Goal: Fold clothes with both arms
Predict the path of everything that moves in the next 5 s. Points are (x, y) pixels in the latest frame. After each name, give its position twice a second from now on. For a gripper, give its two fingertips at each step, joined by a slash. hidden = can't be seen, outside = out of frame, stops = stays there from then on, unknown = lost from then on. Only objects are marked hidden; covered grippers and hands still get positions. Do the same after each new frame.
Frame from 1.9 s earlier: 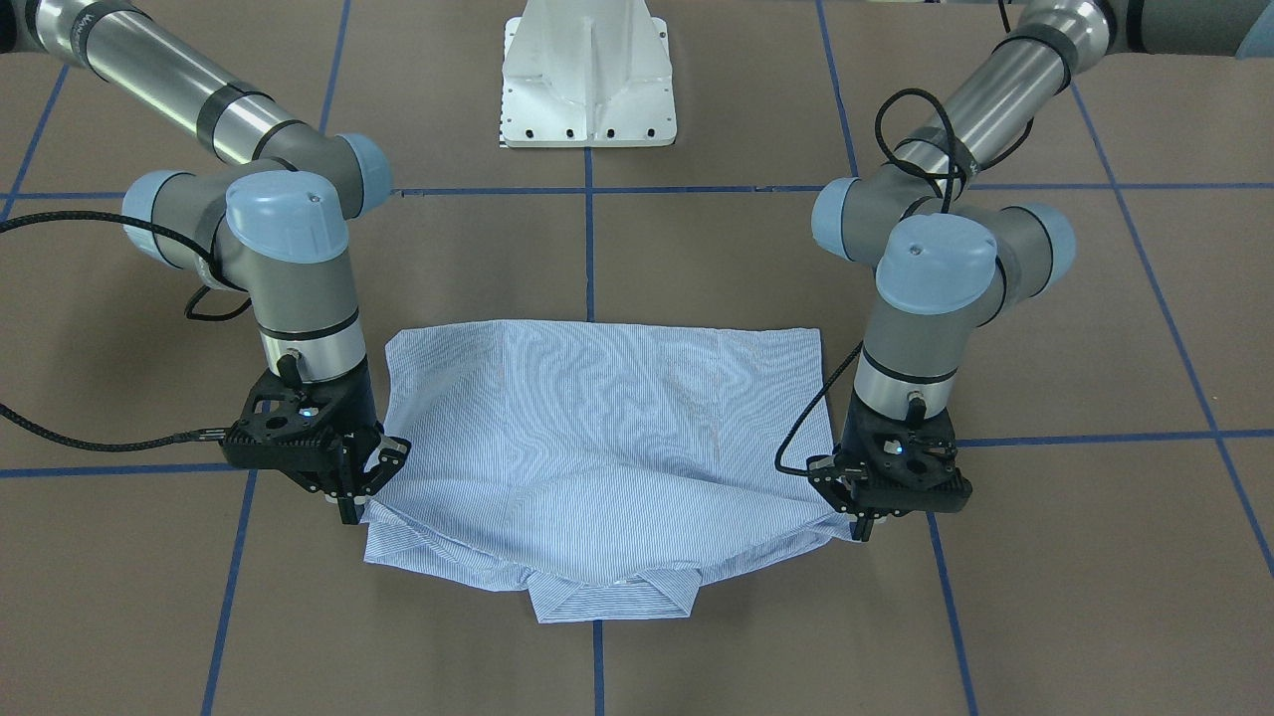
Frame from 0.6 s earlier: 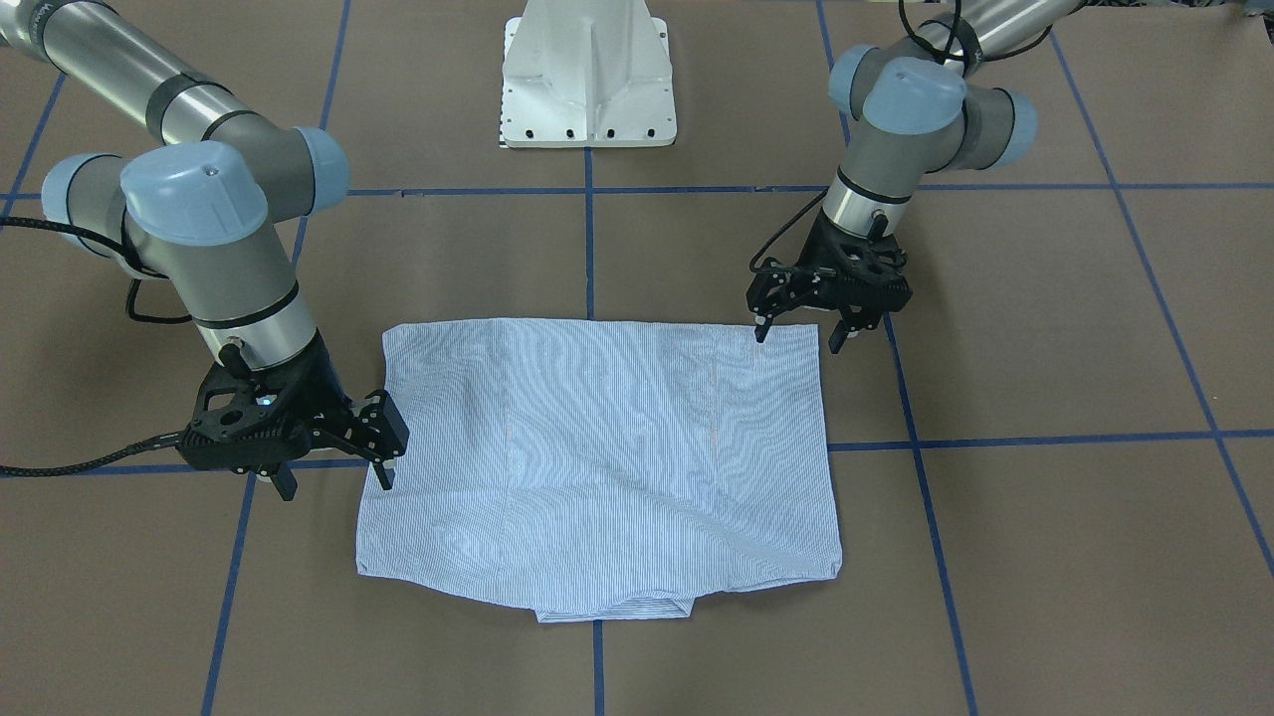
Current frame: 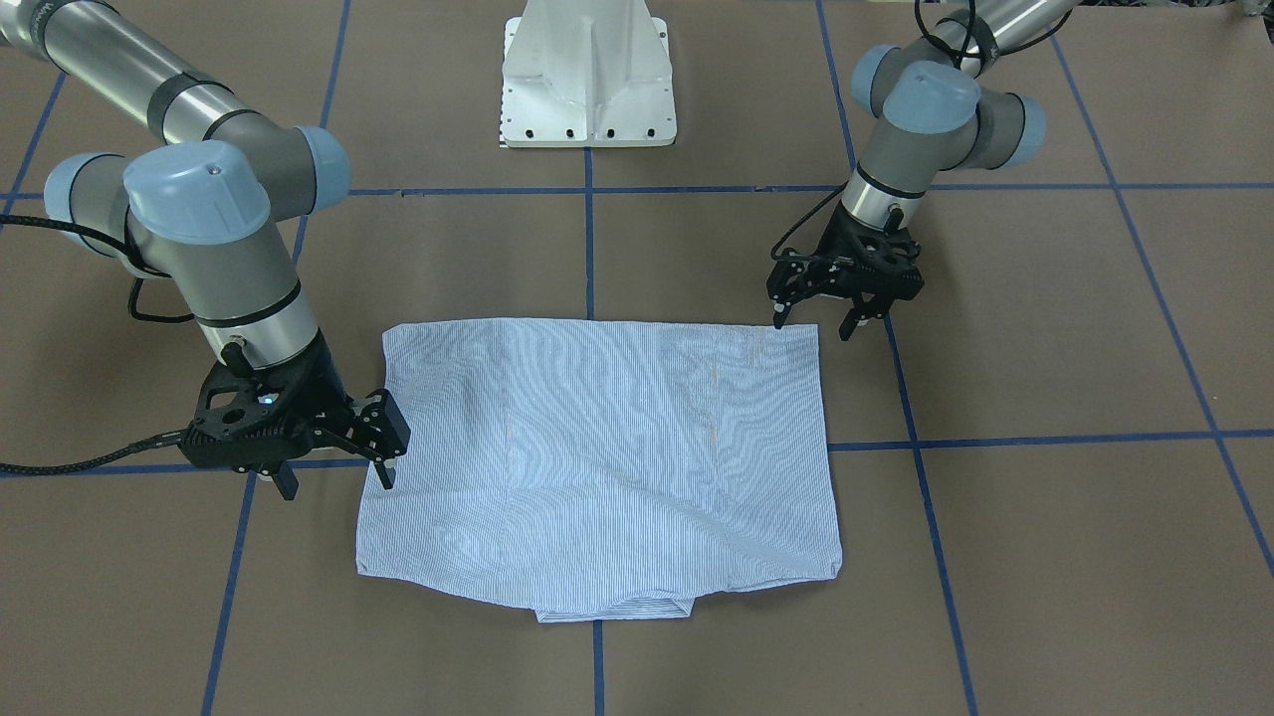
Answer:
light blue striped shirt: (601, 461) (601, 461) (601, 461) (618, 465) (639, 470) (667, 483) (710, 515) (737, 535) stops
robot's left gripper: (838, 338)/(778, 327) (835, 341)/(780, 331) (812, 340)/(780, 334) (795, 335)/(793, 335) (821, 348)/(821, 348) (926, 429)/(926, 429) (983, 575)/(982, 575) (994, 667)/(992, 667) (1011, 612)/(943, 596) (1023, 604)/(936, 582) (1023, 603)/(935, 581)
robot's right gripper: (389, 483)/(299, 493) (390, 482)/(300, 492) (388, 483)/(299, 493) (390, 481)/(301, 491) (392, 481)/(303, 491) (397, 478)/(309, 488) (408, 473)/(320, 484) (434, 461)/(347, 471) (542, 418)/(462, 412) (598, 369)/(532, 349) (606, 388)/(544, 368)

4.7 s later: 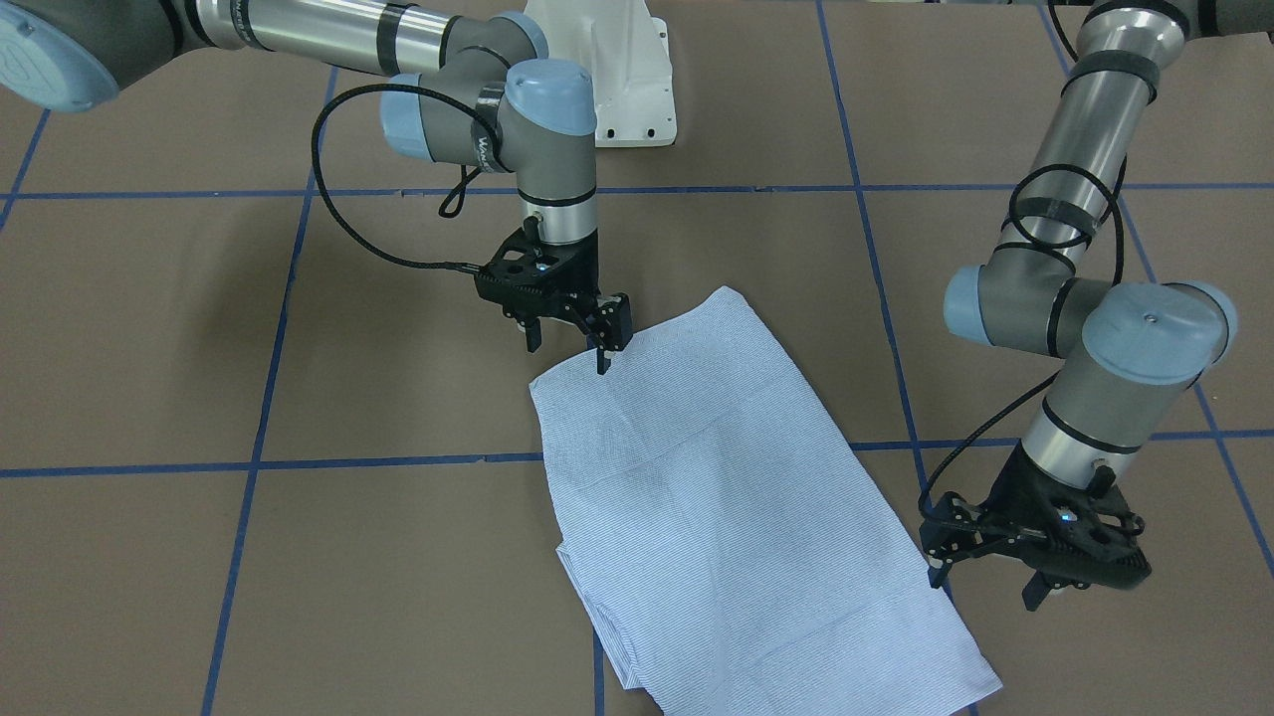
light blue striped shirt: (739, 535) (739, 535) (739, 535) (740, 536) (740, 537) (741, 537) (733, 529) (709, 499) (669, 449) (637, 407) (637, 404)
robot's left gripper: (1023, 604)/(935, 582) (1024, 602)/(937, 581) (1025, 600)/(937, 579) (1027, 598)/(939, 577) (1029, 597)/(942, 576) (1029, 596)/(942, 575) (1024, 593)/(936, 572) (990, 531)/(907, 506) (915, 369)/(847, 337) (854, 210)/(798, 183) (768, 192)/(722, 182)
robot's right gripper: (602, 371)/(539, 351) (604, 393)/(543, 373) (602, 399)/(542, 378) (606, 397)/(548, 377) (606, 399)/(572, 387) (602, 397)/(594, 394) (601, 389)/(598, 388) (559, 332)/(556, 332) (542, 238)/(539, 238) (542, 220)/(539, 220) (546, 216)/(543, 216)

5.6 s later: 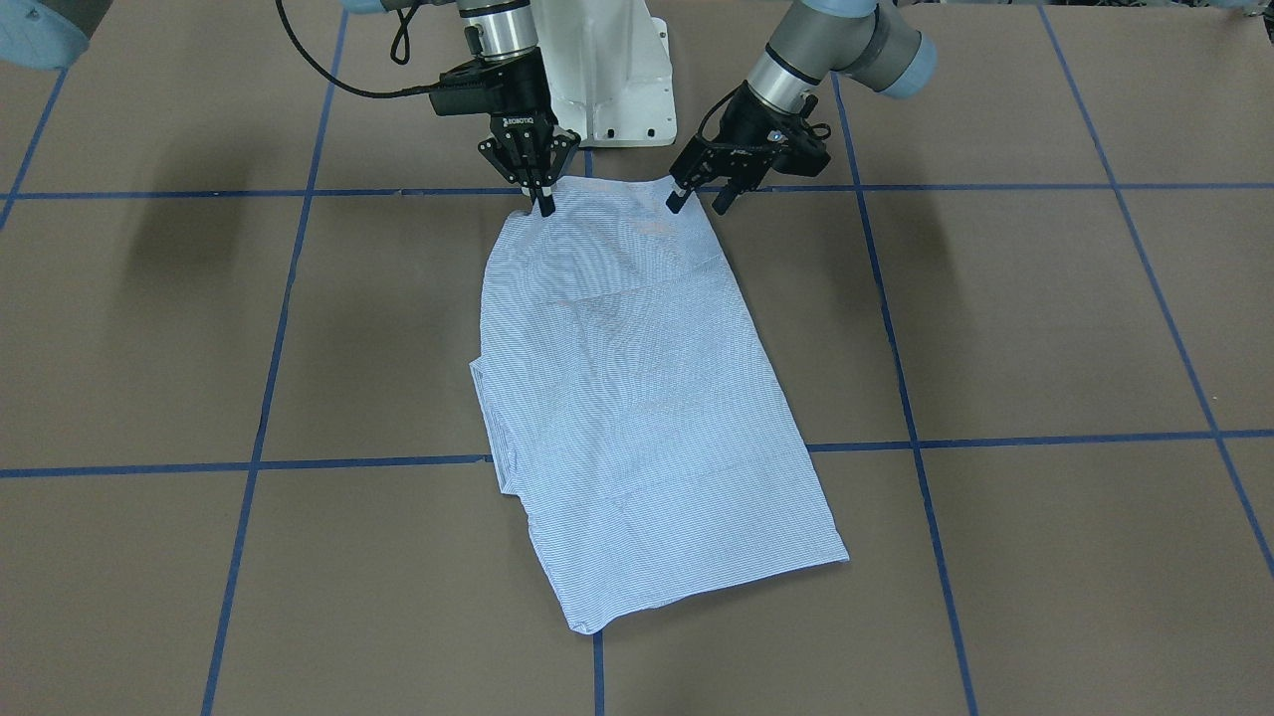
light blue striped shirt: (637, 404) (637, 404) (637, 404) (633, 376) (628, 340) (627, 314) (631, 305) (647, 329) (667, 368) stops
robot's left gripper: (714, 214)/(671, 211) (708, 206)/(665, 203) (699, 199)/(662, 197) (684, 198)/(662, 197) (661, 168)/(660, 168) (666, 67)/(665, 67) (695, 134)/(694, 134) (755, 248)/(754, 248) (796, 361)/(795, 361) (819, 425)/(818, 425) (811, 431)/(810, 432)
robot's right gripper: (548, 215)/(545, 215) (548, 215)/(546, 214) (548, 214)/(546, 214) (547, 215)/(544, 215) (534, 211)/(531, 211) (504, 132)/(501, 132) (540, 151)/(537, 151) (591, 262)/(588, 262) (644, 405)/(641, 404) (638, 446)/(634, 446) (644, 451)/(640, 450)

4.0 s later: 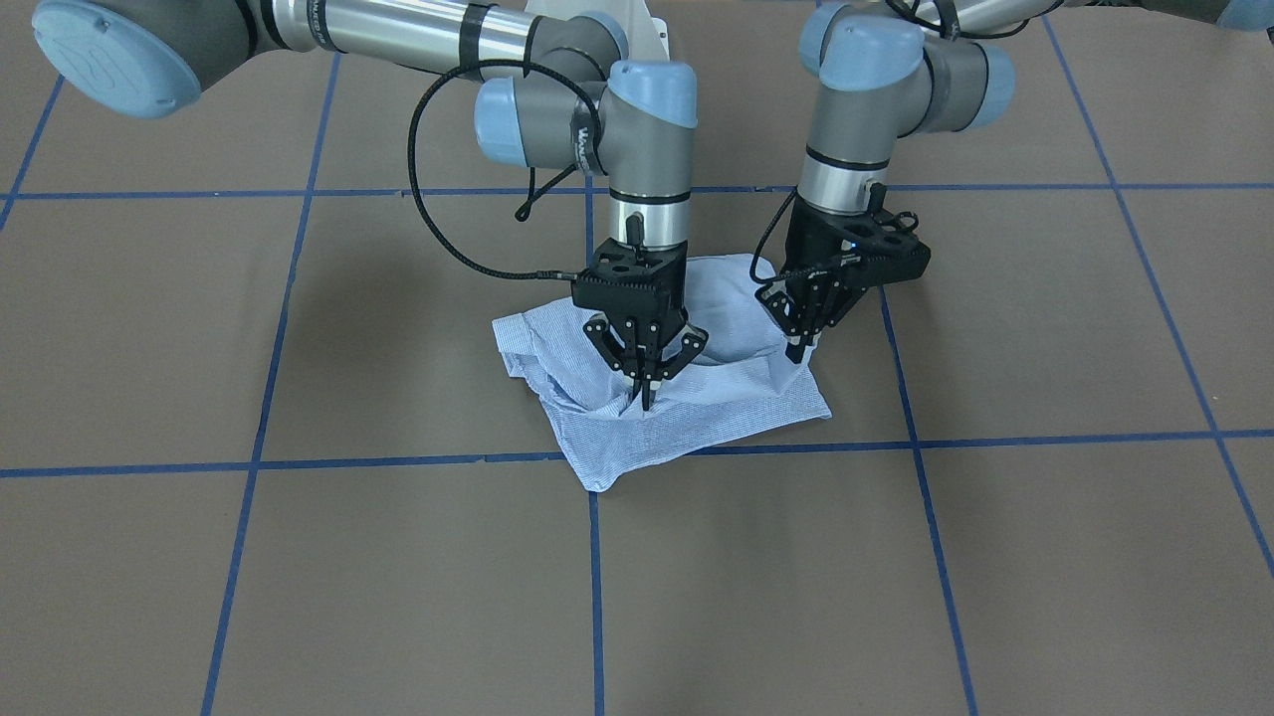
robot's left gripper: (796, 360)/(795, 360) (819, 425)/(818, 425) (811, 431)/(810, 432) (824, 425)/(792, 429) (922, 393)/(846, 379) (1146, 362)/(1056, 335) outside outside outside outside outside
robot's right gripper: (644, 404)/(641, 403) (638, 446)/(634, 445) (644, 451)/(640, 450) (671, 458)/(624, 453) (580, 466)/(489, 467) (208, 412)/(97, 439) outside outside outside stops

